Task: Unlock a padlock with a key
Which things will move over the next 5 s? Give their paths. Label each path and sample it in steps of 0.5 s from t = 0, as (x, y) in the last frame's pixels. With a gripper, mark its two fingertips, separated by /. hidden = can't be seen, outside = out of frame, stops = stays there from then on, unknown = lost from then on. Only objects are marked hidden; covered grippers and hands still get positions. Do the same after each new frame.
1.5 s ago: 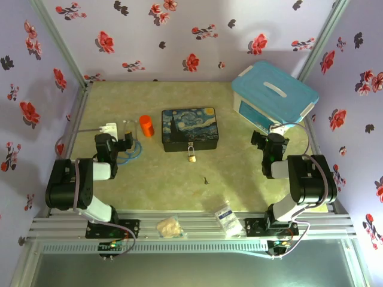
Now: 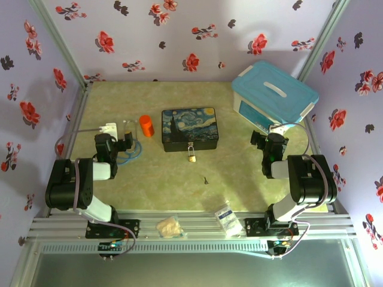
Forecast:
robot's left gripper: (105, 134)/(126, 132) (98, 127)/(120, 124) (100, 131)/(117, 123) (140, 150)/(155, 146) (168, 162)/(185, 161) (173, 160)/(190, 159) (173, 161)/(190, 160) (173, 162)/(190, 161) (182, 166)/(196, 164) (187, 171)/(196, 163) (191, 166)/(196, 153)
robot's right gripper: (259, 132)/(279, 136) (260, 127)/(281, 131) (253, 122)/(272, 127) (230, 146)/(247, 148) (210, 172)/(225, 170) (205, 182)/(213, 181) (204, 182)/(210, 181) (209, 179)/(209, 179) (215, 178)/(215, 178) (212, 168)/(212, 168) (201, 158)/(201, 158)

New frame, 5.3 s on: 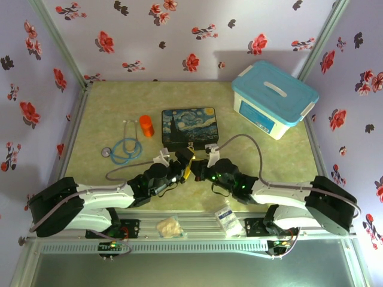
robot's left gripper: (191, 166)/(194, 152) (189, 166)/(190, 154) (187, 164)/(188, 156) (186, 161)/(186, 159) (185, 158)/(185, 158) (188, 149)/(188, 149) (195, 152)/(195, 152) (194, 151)/(194, 151) (193, 149)/(193, 149) (188, 148)/(192, 151) (192, 151)/(195, 154)
robot's right gripper: (191, 161)/(191, 161) (185, 163)/(185, 163) (188, 163)/(188, 163) (189, 162)/(189, 162) (195, 158)/(203, 156) (196, 158)/(201, 153) (192, 160)/(195, 156) (193, 160)/(196, 153) (192, 155)/(192, 154) (194, 158)/(194, 158) (192, 161)/(192, 161)

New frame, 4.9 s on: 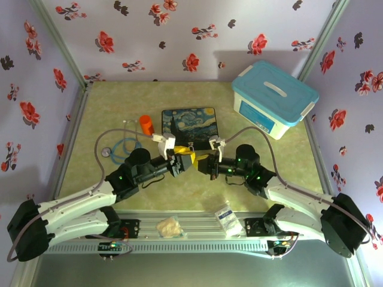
small metal key: (193, 154) (191, 153) (189, 152) (188, 150) (187, 150) (186, 149) (184, 149) (187, 154) (196, 157) (205, 161) (210, 163)
robot's left gripper: (189, 150)/(194, 153) (194, 154)/(195, 155) (191, 150)/(191, 150) (187, 143)/(187, 143) (185, 142)/(185, 142) (184, 143)/(184, 143) (184, 142)/(184, 142) (170, 141)/(177, 141) (179, 156)/(190, 157) (185, 159)/(195, 160) (189, 156)/(197, 156)
robot's right gripper: (193, 161)/(193, 161) (192, 163)/(192, 163) (191, 161)/(195, 154) (189, 154)/(190, 150) (189, 154)/(190, 150) (187, 153)/(187, 150) (186, 151)/(186, 151) (189, 155)/(189, 155) (205, 160)/(205, 160) (211, 163)/(211, 163) (211, 164)/(211, 164)

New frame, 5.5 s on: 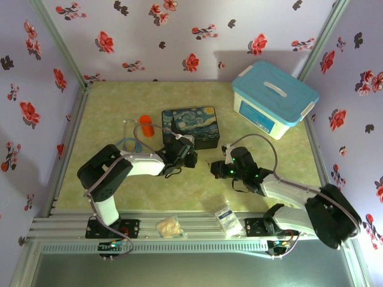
black tin box with Starry Night lid: (190, 129) (184, 130) (182, 130) stops
small metal key: (208, 164) (201, 169) (195, 169) (192, 168) (190, 169) (190, 170) (190, 167) (191, 165) (192, 164) stops
robot's right gripper: (211, 166)/(211, 166) (203, 171)/(203, 171) (197, 170)/(197, 170) (194, 169)/(194, 169) (192, 171)/(192, 171) (193, 173)/(193, 173) (193, 169)/(193, 169) (195, 168)/(195, 168) (195, 167)/(195, 167) stops

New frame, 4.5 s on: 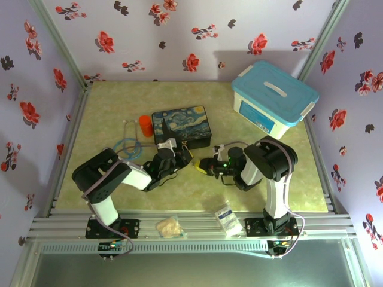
small metal key: (193, 163) (193, 162) (193, 161) (194, 160) (194, 158) (198, 161) (198, 159) (196, 156) (192, 151) stops
robot's left gripper: (190, 155)/(191, 154) (190, 155)/(191, 155) (190, 154)/(191, 153) (190, 154)/(191, 153) (190, 153)/(191, 152) (193, 155)/(193, 154) (189, 160)/(193, 157) (184, 153)/(190, 150) (184, 144)/(187, 141) (187, 145)/(191, 142) (187, 146)/(189, 144)
robot's right gripper: (196, 165)/(196, 165) (196, 165)/(196, 165) (196, 163)/(196, 163) (196, 160)/(196, 160) (196, 156)/(196, 156) (200, 159)/(200, 159) (203, 159)/(203, 159) (198, 152)/(198, 152) (194, 145)/(194, 145) stops

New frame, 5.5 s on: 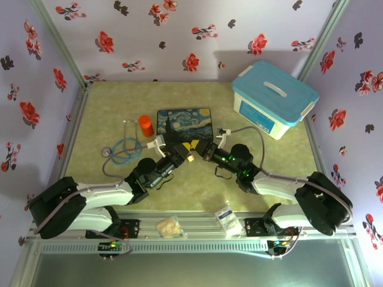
small metal key: (191, 148) (190, 148) (189, 156) (191, 163) (192, 165) (192, 165) (192, 165) (192, 165) (192, 164) (195, 163) (203, 163)
robot's left gripper: (187, 146)/(189, 144) (188, 144)/(188, 144) (188, 138)/(188, 138) (188, 159)/(188, 159) (190, 163)/(190, 163) (191, 162)/(191, 162) (191, 162)/(191, 162) (191, 162)/(191, 162) (189, 155)/(193, 165) (184, 146)/(195, 149) (178, 158)/(191, 157)
robot's right gripper: (193, 142)/(193, 142) (192, 141)/(193, 141) (204, 143)/(216, 136) (199, 165)/(204, 152) (192, 168)/(194, 159) (191, 171)/(192, 159) (191, 167)/(192, 162) (190, 166)/(191, 165) (191, 166)/(191, 166) (195, 165)/(195, 165) (205, 166)/(205, 166)

